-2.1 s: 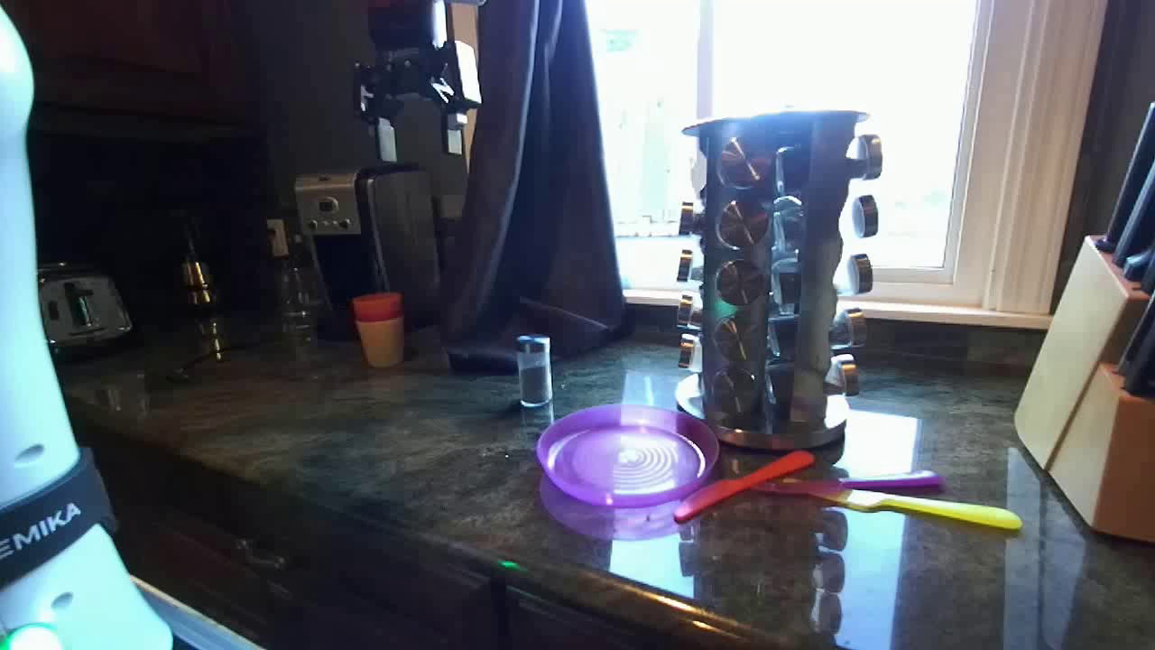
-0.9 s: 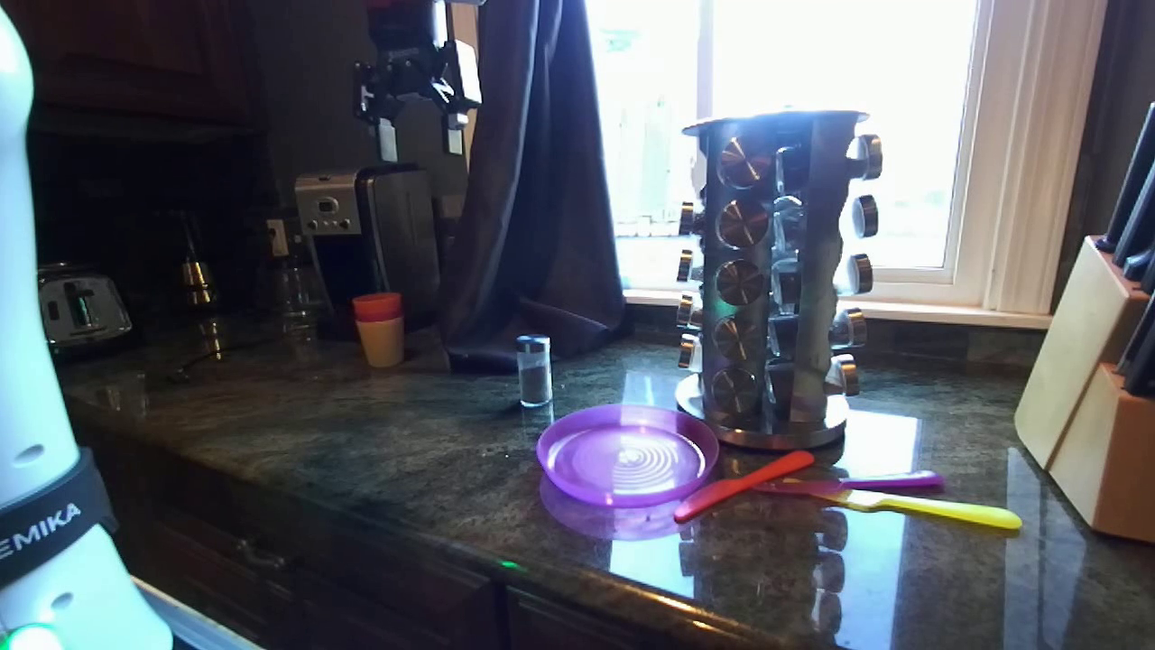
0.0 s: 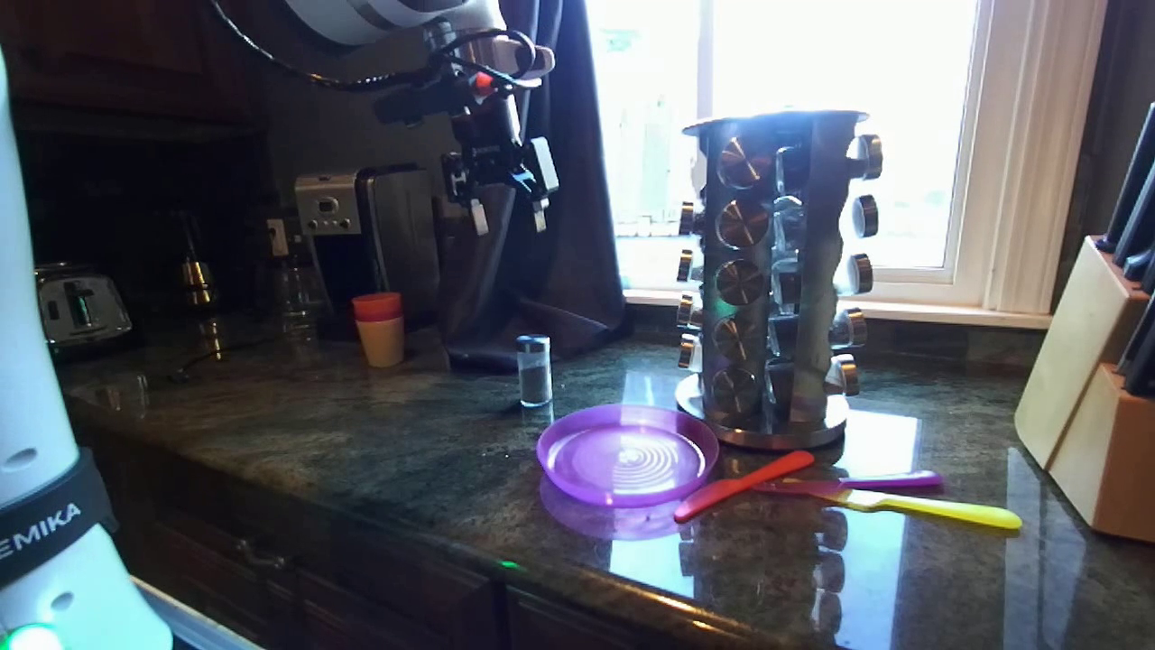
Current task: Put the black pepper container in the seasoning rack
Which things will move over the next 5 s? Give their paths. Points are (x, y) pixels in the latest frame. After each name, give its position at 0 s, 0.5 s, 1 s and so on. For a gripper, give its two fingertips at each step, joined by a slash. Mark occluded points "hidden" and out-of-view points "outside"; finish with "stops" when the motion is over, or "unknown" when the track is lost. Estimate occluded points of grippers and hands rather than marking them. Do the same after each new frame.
glass black pepper jar with metal lid: (534, 370) (534, 370) (534, 370) (534, 370) (535, 370) (537, 370) (538, 362) (531, 319) (528, 266) (543, 235) (558, 212)
gripper: (537, 229)/(484, 232) (549, 283)/(496, 284) (555, 317)/(502, 316) (553, 323)/(500, 322) (555, 348)/(503, 345) (553, 365)/(514, 361) (552, 366)/(524, 365) (554, 303)/(530, 306) (514, 261)/(503, 267) (525, 235)/(523, 241) (552, 203)/(551, 214)

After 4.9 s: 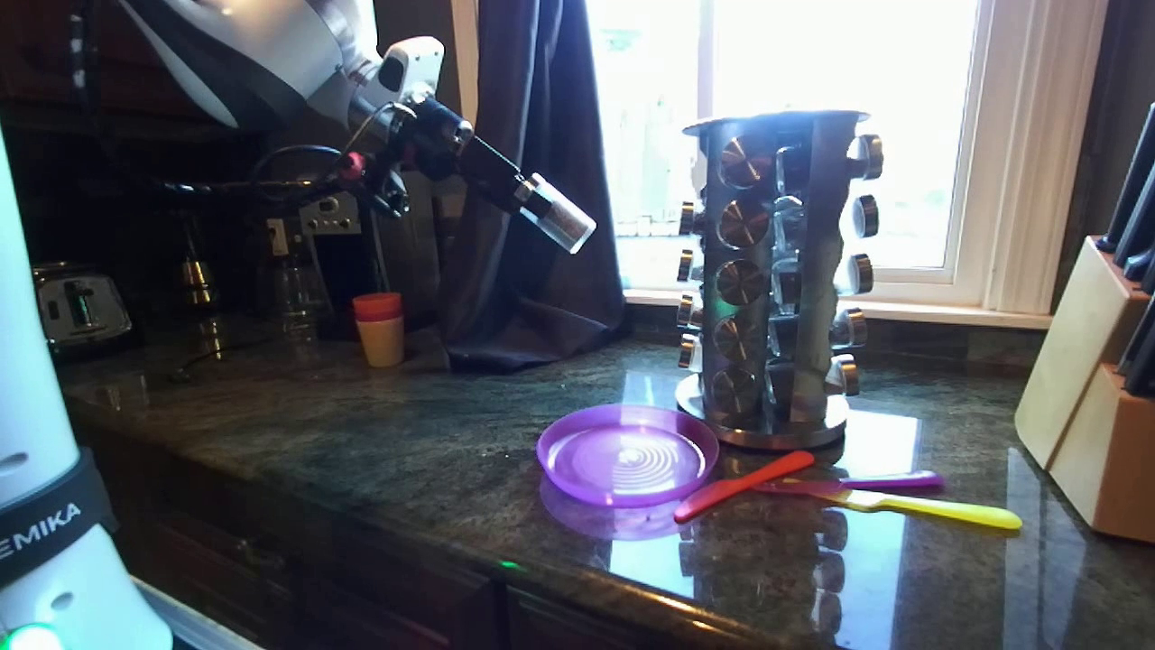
glass black pepper jar with metal lid: (554, 213) (568, 209) (578, 202) (589, 183) (607, 162) (623, 149) (633, 162) (647, 173) (654, 168) stops
gripper: (548, 210)/(547, 219) (564, 205)/(561, 216) (571, 207)/(568, 217) (585, 171)/(587, 183) (598, 144)/(602, 156) (617, 142)/(618, 153) (630, 158)/(630, 167) (642, 170)/(642, 178) (649, 163)/(650, 170) (655, 164)/(657, 171) (658, 166)/(660, 172)

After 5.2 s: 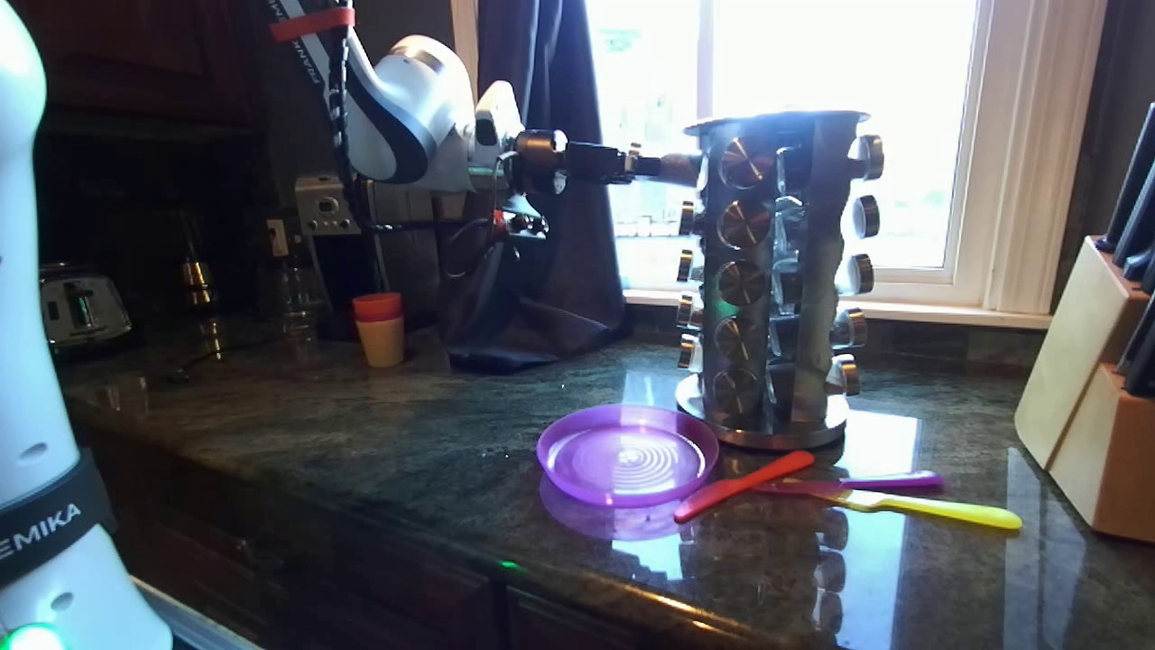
gripper: (659, 165)/(661, 171) (661, 165)/(664, 171) (663, 165)/(666, 172) (664, 166)/(667, 172) (667, 165)/(669, 171) (673, 164)/(675, 170) (674, 165)/(675, 170) (676, 164)/(677, 171) (676, 163)/(677, 172) (666, 169)/(670, 176) (673, 186)/(677, 192)

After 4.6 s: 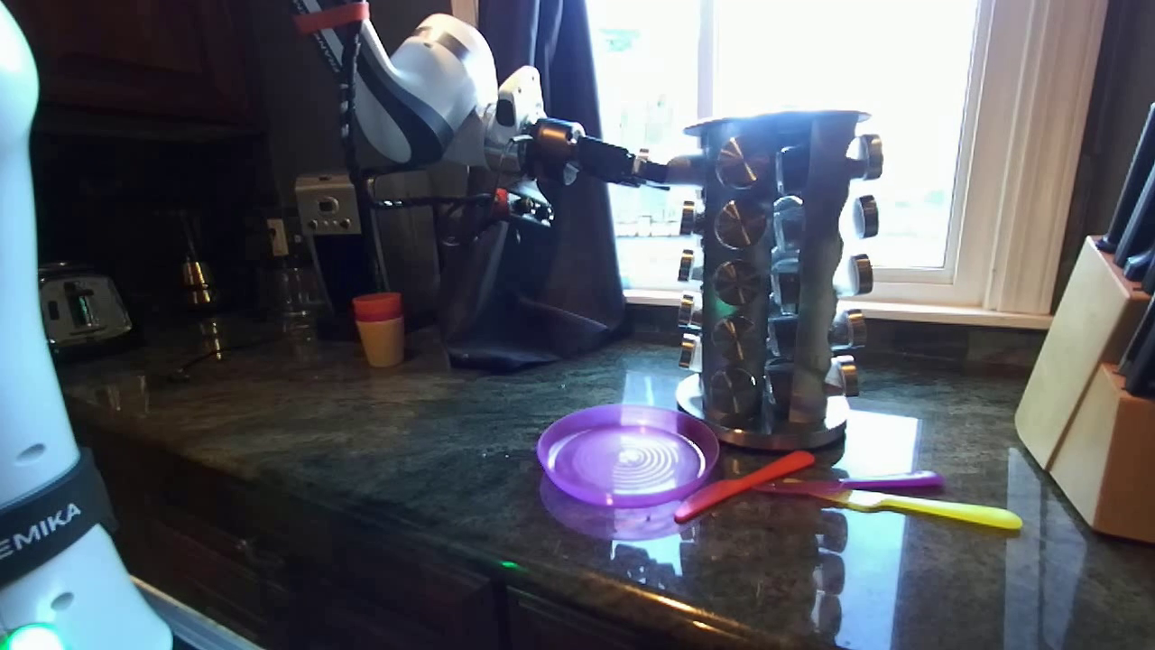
gripper: (666, 172)/(670, 179) (673, 186)/(677, 192) (674, 186)/(677, 191) (675, 179)/(677, 181) (680, 176)/(680, 178) (686, 158)/(688, 163) (674, 146)/(667, 158) (633, 133)/(625, 154) (609, 157)/(600, 167) (600, 191)/(600, 192) (605, 195)/(604, 195)

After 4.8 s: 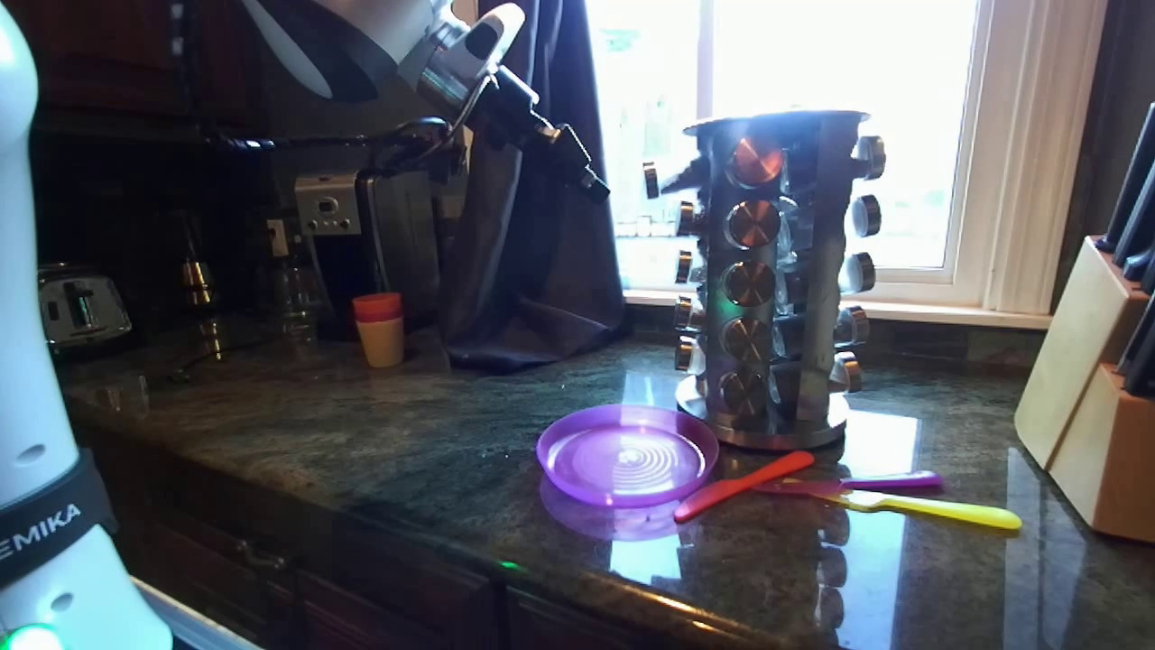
gripper: (604, 196)/(604, 196) (610, 195)/(610, 195) (623, 188)/(622, 188) (632, 175)/(632, 175) (640, 170)/(640, 170) (644, 167)/(643, 167) (650, 154)/(650, 154) (653, 149)/(653, 149) (641, 157)/(640, 157) (637, 174)/(637, 174) (643, 179)/(642, 179)

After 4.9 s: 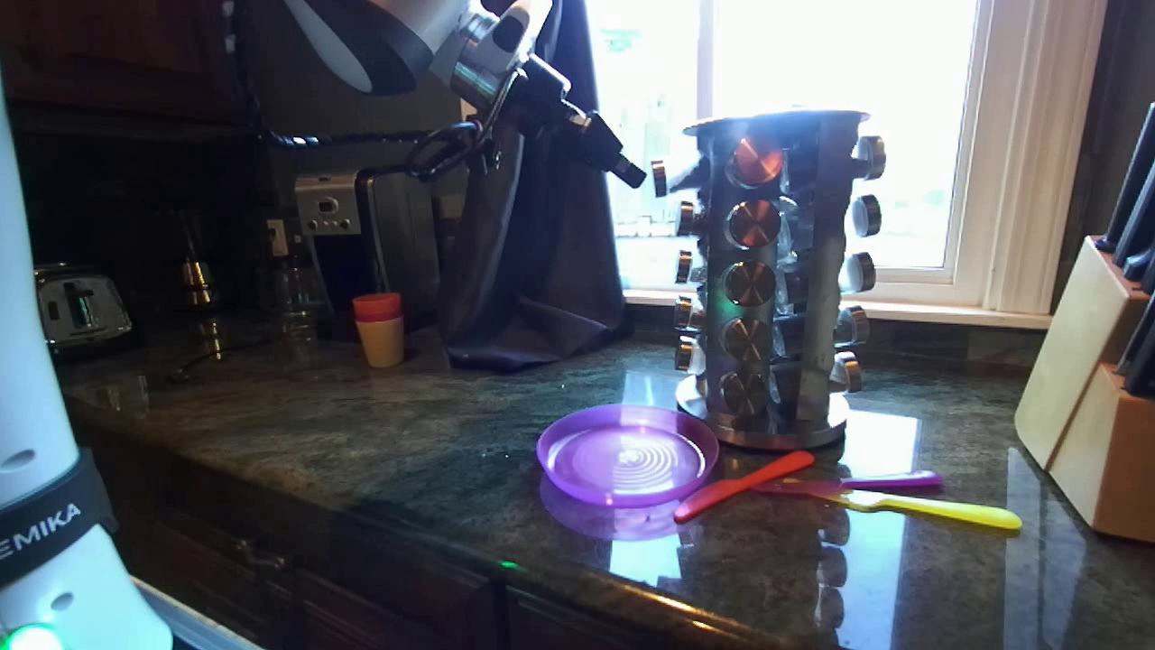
glass black pepper jar with metal lid: (688, 173) (693, 171) (698, 169) (704, 168) stops
gripper: (640, 180)/(640, 180) (650, 172)/(650, 172) (656, 167)/(656, 167) (663, 164)/(663, 164) (674, 165)/(674, 165) (683, 163)/(682, 163) (679, 165)/(679, 165) (668, 173)/(668, 173) (633, 198)/(632, 198) (582, 234)/(558, 242) (542, 281)/(495, 283)

